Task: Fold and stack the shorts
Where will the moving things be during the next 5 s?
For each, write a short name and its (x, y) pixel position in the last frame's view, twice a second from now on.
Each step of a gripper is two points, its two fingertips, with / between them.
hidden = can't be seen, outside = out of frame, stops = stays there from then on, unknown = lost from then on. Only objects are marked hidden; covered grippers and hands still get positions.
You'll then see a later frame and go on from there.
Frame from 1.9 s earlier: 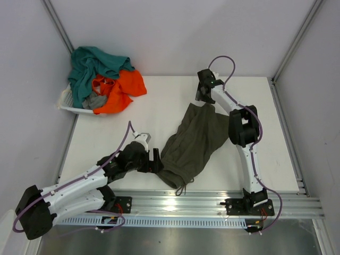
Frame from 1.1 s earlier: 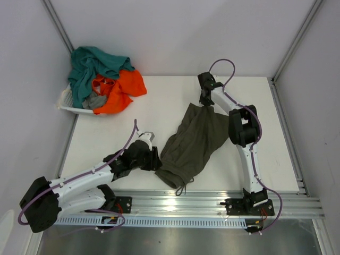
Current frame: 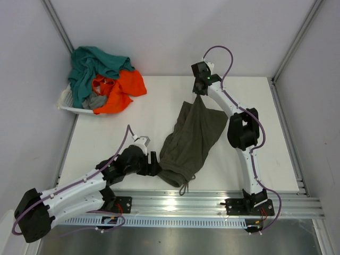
robot's left gripper: (149, 167)/(161, 168) (154, 165)/(163, 167) (155, 161)/(166, 163) (160, 165)/(167, 166) (162, 164)/(162, 164) (158, 170)/(158, 170) (156, 172)/(156, 172) (154, 174)/(155, 174) (146, 169)/(158, 169) (147, 173)/(159, 173) (146, 175)/(158, 174)
robot's right gripper: (199, 93)/(199, 93) (199, 95)/(199, 95) (199, 95)/(199, 95) (200, 95)/(200, 95) (200, 95)/(200, 95) (196, 93)/(196, 93) (189, 98)/(189, 98) (185, 101)/(190, 102) (186, 92)/(200, 92) (182, 145)/(194, 141) (178, 171)/(187, 164)

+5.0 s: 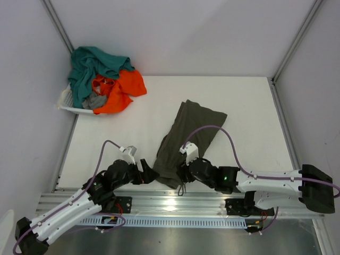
olive green shorts: (188, 142) (188, 142) (183, 141) (182, 137) (182, 134) (185, 136) (185, 136) (183, 136) stops
robot's left gripper: (147, 175)/(159, 175) (151, 171)/(161, 170) (146, 170)/(157, 169) (137, 170)/(150, 167) (141, 167)/(154, 165) (147, 168)/(158, 165) (148, 166)/(158, 163) (148, 169)/(158, 166) (146, 173)/(157, 169) (150, 171)/(162, 167) (147, 164)/(156, 159)
robot's right gripper: (177, 172)/(186, 164) (172, 176)/(179, 170) (156, 177)/(166, 170) (152, 167)/(162, 166) (154, 159)/(163, 159) (160, 162)/(171, 162) (171, 159)/(175, 159) (170, 161)/(170, 161) (160, 159)/(160, 159) (159, 159)/(159, 159) (157, 163)/(157, 163)

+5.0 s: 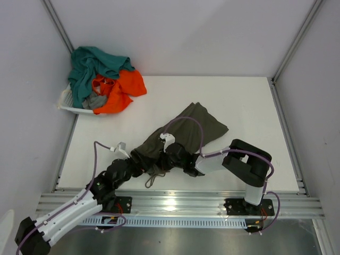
robot's left gripper: (146, 165)/(155, 160) (150, 166)/(159, 160) (152, 166)/(153, 166) (152, 159)/(152, 159) (150, 155)/(151, 155) (148, 155)/(148, 155) (143, 153)/(150, 151) (137, 155)/(150, 151) (141, 152)/(152, 148) (146, 147)/(154, 144) (148, 149)/(149, 148)
robot's right gripper: (156, 164)/(156, 164) (158, 164)/(158, 164) (162, 166)/(162, 166) (169, 160)/(169, 160) (171, 152)/(175, 151) (157, 149)/(160, 147) (152, 149)/(155, 148) (152, 147)/(155, 146) stops

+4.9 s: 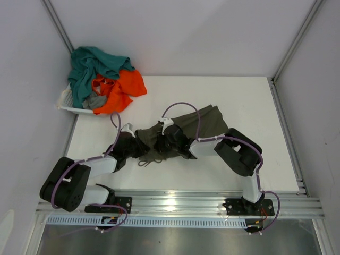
olive green shorts: (182, 132) (180, 134) (173, 134) (168, 136) (164, 139) (159, 141) (159, 141) (158, 140) (159, 140) (160, 139) (162, 139)
robot's left gripper: (148, 149)/(149, 148) (143, 146)/(144, 146) (135, 139)/(136, 138) (133, 138)/(134, 137) (126, 133)/(128, 133) (125, 134)/(127, 133) (126, 134)/(128, 134) (126, 135)/(128, 135) (127, 135)/(128, 135) (127, 134)/(129, 134) (134, 130)/(135, 130)
robot's right gripper: (155, 147)/(157, 146) (153, 149)/(155, 148) (163, 131)/(165, 131) (164, 135)/(165, 134) (144, 142)/(145, 142) (149, 132)/(150, 132) (139, 129)/(141, 129) (135, 132)/(136, 132) (141, 118)/(142, 118) (173, 119)/(178, 119) (183, 135)/(190, 135)

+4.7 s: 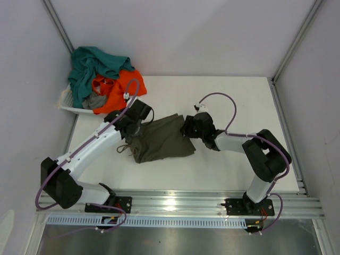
olive green shorts: (161, 139) (163, 138) (165, 136) (168, 134) (172, 134) (177, 134) (180, 135) stops
robot's left gripper: (130, 132)/(132, 132) (138, 128)/(140, 128) (149, 126)/(150, 126) (162, 126)/(163, 126) (165, 125)/(166, 126) (176, 129)/(177, 130) (183, 131)/(187, 133) (180, 131)/(197, 137) (174, 126)/(193, 130) (162, 133)/(180, 135) (164, 131)/(181, 133)
robot's right gripper: (181, 130)/(188, 130) (183, 135)/(188, 136) (175, 138)/(179, 138) (180, 137)/(188, 138) (194, 139)/(196, 139) (201, 137)/(203, 138) (206, 141)/(208, 142) (211, 141)/(212, 142) (214, 135)/(216, 136) (199, 131)/(200, 132) (198, 141)/(198, 141)

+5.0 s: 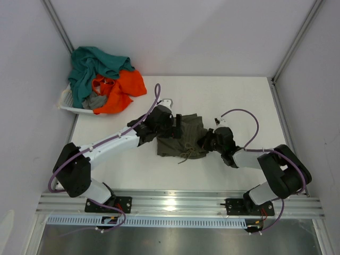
robot's left gripper: (164, 131)/(181, 132) (158, 134)/(175, 134) (156, 143)/(172, 143) (150, 148)/(165, 149) (143, 153)/(157, 153) (151, 149)/(162, 152) (159, 148)/(162, 150) (165, 149)/(165, 149) (162, 151)/(170, 155) (156, 148)/(168, 154) (156, 145)/(171, 150)
robot's right gripper: (198, 141)/(198, 141) (188, 128)/(188, 128) (188, 131)/(188, 131) (170, 111)/(177, 111) (159, 118)/(168, 115) (160, 118)/(169, 115) (162, 116)/(165, 115) (163, 115)/(163, 115) (156, 114)/(165, 111) (161, 108)/(175, 105) (199, 126)/(215, 128)

